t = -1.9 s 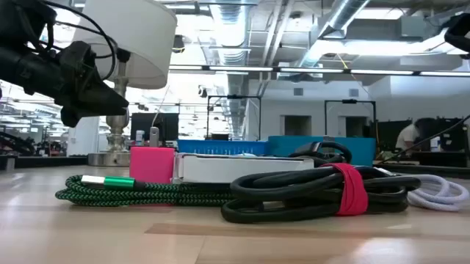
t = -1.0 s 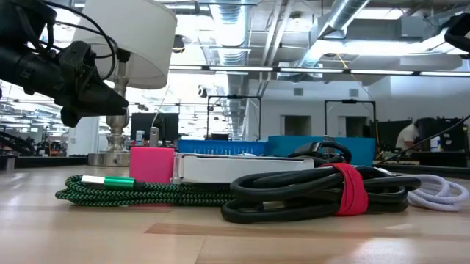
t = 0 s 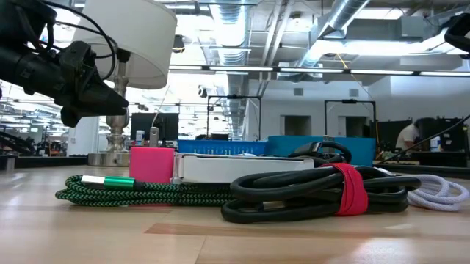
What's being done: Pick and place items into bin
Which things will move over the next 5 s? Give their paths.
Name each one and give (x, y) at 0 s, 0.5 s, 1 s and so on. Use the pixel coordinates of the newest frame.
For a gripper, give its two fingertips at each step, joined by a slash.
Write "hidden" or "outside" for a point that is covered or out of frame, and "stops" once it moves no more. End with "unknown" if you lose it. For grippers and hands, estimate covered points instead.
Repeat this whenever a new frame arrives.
robot's right gripper: outside outside outside outside outside outside outside outside (355, 23)/(358, 33) (390, 94)/(398, 101) (378, 130)/(389, 137)

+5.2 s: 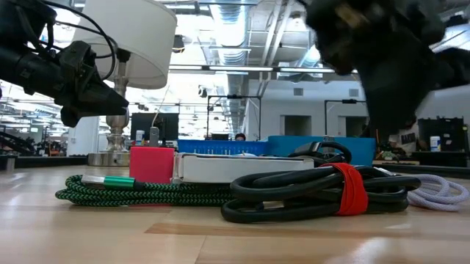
lavender braided cable: (419, 191) (417, 190) (416, 190) (418, 190) (422, 191) (389, 148) (331, 83) (312, 89) (300, 103) hidden hidden
robot's right gripper: (383, 153)/(394, 157) (389, 186)/(401, 188) (391, 188)/(405, 189) (393, 188)/(407, 189) (411, 231)/(425, 229) (416, 189)/(420, 189) (314, 89)/(318, 91) (293, 99)/(296, 100) (295, 111)/(301, 112) (301, 111)/(312, 114) (339, 54)/(332, 72)

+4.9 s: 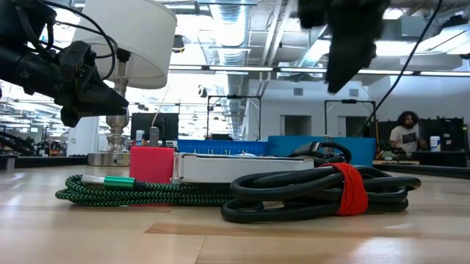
black cable with red strap: (322, 193) (322, 193) (322, 193) (323, 193) (330, 193) (353, 191) (369, 192) (374, 189) (377, 183) (377, 164) (375, 117)
robot's right gripper: (330, 85)/(330, 95) (376, 26)/(354, 54) (413, 164)/(381, 168) (412, 205)/(384, 200) (419, 209)/(404, 206) (453, 217)/(440, 215) outside/(468, 221) outside/(460, 219) outside outside outside

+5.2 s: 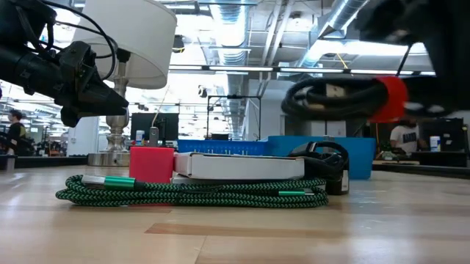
black cable with red strap: (375, 98) (330, 94) (295, 91) hidden hidden hidden hidden hidden hidden hidden hidden
robot's right gripper: (448, 124)/(447, 124) (340, 84)/(340, 84) (315, 102)/(315, 102) (311, 112)/(314, 109) (287, 107)/(295, 110) (260, 100)/(271, 108) (249, 121)/(264, 129) (255, 144)/(270, 149) (259, 162)/(274, 165) (262, 163)/(271, 164) (266, 163)/(267, 163)

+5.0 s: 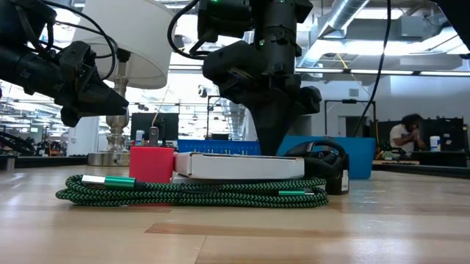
black coiled cable: (299, 161) (299, 161) (300, 161) (303, 151) (313, 154) (323, 161) (299, 159) (292, 169) stops
green braided cable: (192, 193) (192, 193) (192, 193) (195, 193) (198, 195) stops
flat white box: (239, 166) (239, 166) (239, 166) (239, 166) (231, 166) (221, 166) stops
black wall charger: (329, 175) (329, 175) (329, 175) (333, 173) (349, 172) (369, 170) stops
robot's right gripper: (266, 163)/(267, 163) (266, 163)/(268, 164) (262, 163)/(270, 164) (266, 181)/(273, 181) (275, 181)/(275, 181) (282, 139)/(283, 139) (265, 78)/(265, 78) (275, 70)/(278, 71) (265, 110)/(272, 115) (284, 158)/(290, 160) (291, 189)/(298, 189)

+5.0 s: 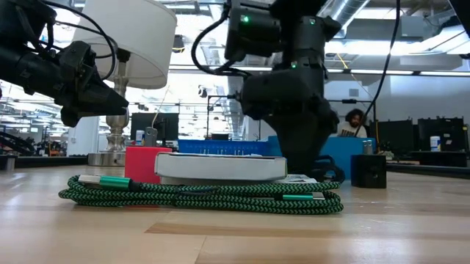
black coiled cable: (294, 169) (285, 146) (279, 131) hidden hidden hidden hidden hidden hidden hidden hidden
robot's left gripper: (126, 111)/(128, 105) (126, 111)/(128, 105) (126, 111)/(128, 105) (126, 111)/(128, 105) (126, 111)/(128, 105) (126, 110)/(128, 104) (126, 110)/(128, 104) (133, 64)/(132, 50) outside outside outside
robot's right gripper: (291, 189)/(298, 189) (297, 183)/(300, 184) (275, 103)/(278, 104) (288, 81)/(299, 81) (289, 81)/(303, 81) (327, 72)/(335, 76) (358, 56)/(366, 61) outside outside outside outside

